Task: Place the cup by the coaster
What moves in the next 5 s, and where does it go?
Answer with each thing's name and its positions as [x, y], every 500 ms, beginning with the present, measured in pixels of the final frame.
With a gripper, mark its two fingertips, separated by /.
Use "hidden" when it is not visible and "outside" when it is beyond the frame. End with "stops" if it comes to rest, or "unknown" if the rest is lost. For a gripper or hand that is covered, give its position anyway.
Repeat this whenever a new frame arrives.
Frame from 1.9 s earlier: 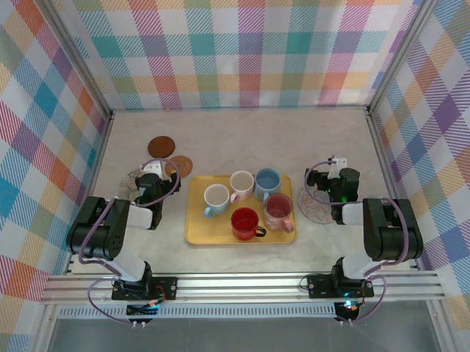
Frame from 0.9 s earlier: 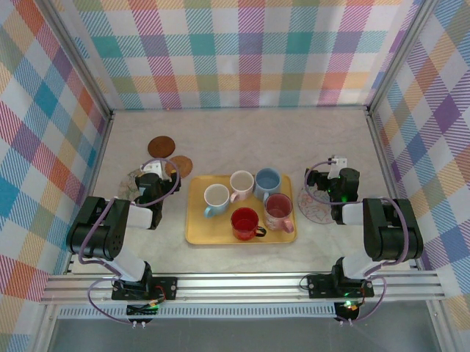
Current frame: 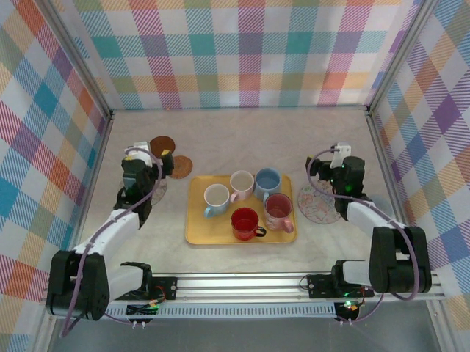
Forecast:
light brown woven coaster: [178, 166] [178, 166] [178, 166] [178, 166] [178, 166] [184, 162] [206, 153] [221, 154] [235, 154] [238, 154] [242, 153]
robot's left gripper: [137, 156]/[164, 152] [141, 142]/[168, 137] [154, 153]/[172, 148] [174, 165]/[174, 165] [178, 169]/[178, 169] [187, 162]/[187, 162] [210, 154]/[210, 154] [231, 153]/[231, 153] [238, 155]/[238, 155] [246, 154]/[246, 154] [246, 154]/[246, 154]
robot's right gripper: [312, 157]/[337, 157] [303, 128]/[326, 127] [276, 141]/[296, 135] [265, 148]/[284, 143] [266, 150]/[286, 146] [266, 148]/[287, 144] [266, 150]/[287, 146] [267, 153]/[288, 150] [267, 155]/[288, 152] stops

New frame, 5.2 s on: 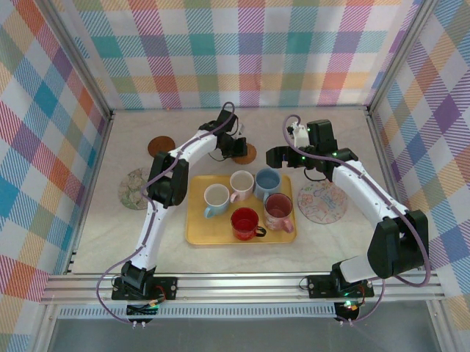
dark brown wooden coaster: [162, 147] [162, 147] [162, 147] [162, 147] [162, 147] [162, 147] [162, 147] [162, 147] [167, 149] [179, 153] [192, 156]
robot's left gripper: [246, 155]/[247, 155] [245, 150]/[248, 149] [233, 127]/[239, 127] [197, 127]/[200, 127] [167, 143]/[167, 143] [158, 141]/[158, 141] [161, 143]/[161, 143] [162, 146]/[162, 145] [166, 148]/[167, 148] [182, 152]/[183, 152] [194, 155]/[194, 155]
robot's right gripper: [267, 157]/[288, 155] [267, 157]/[288, 155] [265, 156]/[286, 153] [256, 153]/[274, 149] [239, 158]/[255, 152] [234, 155]/[252, 147] [237, 156]/[256, 147] stops

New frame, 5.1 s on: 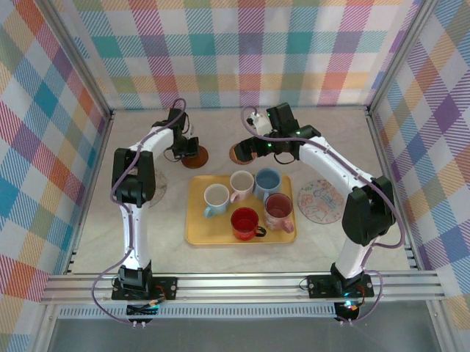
dark brown wooden coaster: [195, 156] [201, 155] [206, 155] stops
robot's left gripper: [196, 155]/[196, 155] [203, 156]/[203, 156] [208, 153]/[208, 153] [208, 153]/[208, 153] [210, 153]/[210, 153] [211, 153]/[211, 153] [211, 153]/[211, 153] [213, 137]/[214, 137] [192, 130]/[206, 128] [164, 154]/[189, 149] [151, 179]/[176, 171]
robot's right gripper: [237, 153]/[256, 144] [237, 154]/[257, 146] [239, 157]/[259, 148] [241, 158]/[261, 149] [242, 159]/[262, 150] [242, 159]/[262, 150] [242, 160]/[262, 151] [242, 161]/[262, 152] [242, 160]/[260, 149] [233, 174]/[246, 157] [223, 183]/[233, 163]

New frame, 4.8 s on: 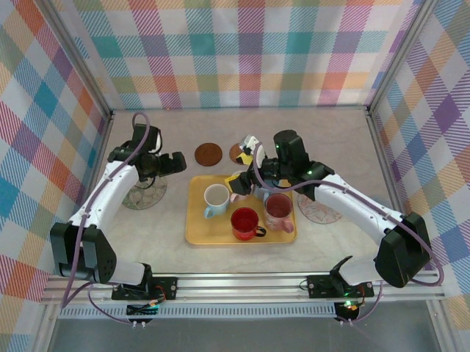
green floral coaster: [142, 188] [142, 188] [142, 188] [142, 188] [142, 188] [142, 188] [142, 188] [143, 186] [149, 180] [153, 174] [157, 169]
robot's left gripper: [154, 172]/[180, 165] [153, 187]/[176, 180] [153, 198]/[173, 192] [154, 200]/[170, 195] [156, 199]/[164, 197] [156, 199]/[167, 195] [153, 194]/[168, 189] [156, 192]/[163, 190] [161, 185]/[162, 185] [170, 169]/[170, 169] [173, 164]/[173, 164]
robot's right gripper: [226, 181]/[237, 161] [217, 191]/[226, 170] [213, 191]/[223, 170] [213, 189]/[224, 168] [214, 188]/[225, 166] stops

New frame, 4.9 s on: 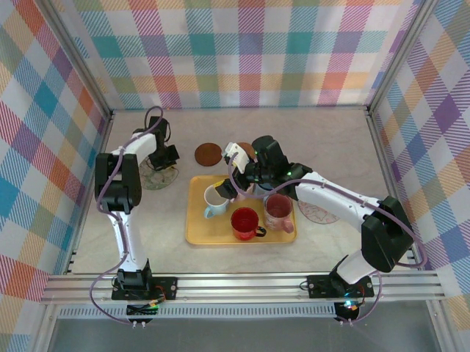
green floral coaster: [156, 171] [161, 164] [162, 161] stops
robot's left gripper: [172, 165]/[173, 165] [176, 158]/[176, 158] [177, 154]/[178, 154] [175, 152]/[176, 151] [173, 151]/[177, 149] [171, 150]/[184, 142] [165, 129]/[186, 118] [176, 127]/[200, 126] [193, 130]/[216, 140] [212, 148]/[231, 164] [213, 156]/[231, 174]
robot's right gripper: [215, 186]/[226, 164] [214, 185]/[226, 163] [214, 186]/[226, 164] [216, 186]/[227, 164] [216, 187]/[227, 165] [216, 186]/[227, 164] [215, 177]/[228, 155] [244, 156]/[264, 140] [285, 157]/[309, 152] [301, 177]/[323, 179] [298, 192]/[314, 194]

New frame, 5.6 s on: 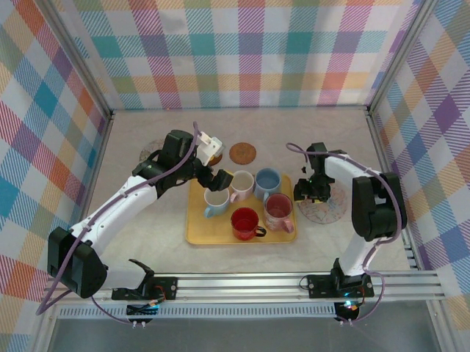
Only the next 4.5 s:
pink floral coaster: [322, 201] [322, 201] [322, 201] [322, 201] [322, 201] [324, 199] [318, 181] [309, 159] [302, 153] [293, 150]
robot's left gripper: [214, 159]/[232, 176] [216, 159]/[234, 176] [217, 159]/[234, 176] [215, 161]/[233, 178] [213, 160]/[232, 177] [213, 159]/[232, 176] [214, 153]/[233, 169] [214, 147]/[235, 162] [211, 143]/[232, 157] [211, 142]/[231, 154]
robot's right gripper: [298, 201]/[312, 202] [301, 203]/[312, 203] [299, 203]/[312, 202] [298, 204]/[313, 203] [300, 203]/[308, 202] [306, 201]/[307, 201] [305, 171]/[305, 171] [297, 150]/[298, 150] [289, 144]/[289, 144] [277, 145]/[278, 145]

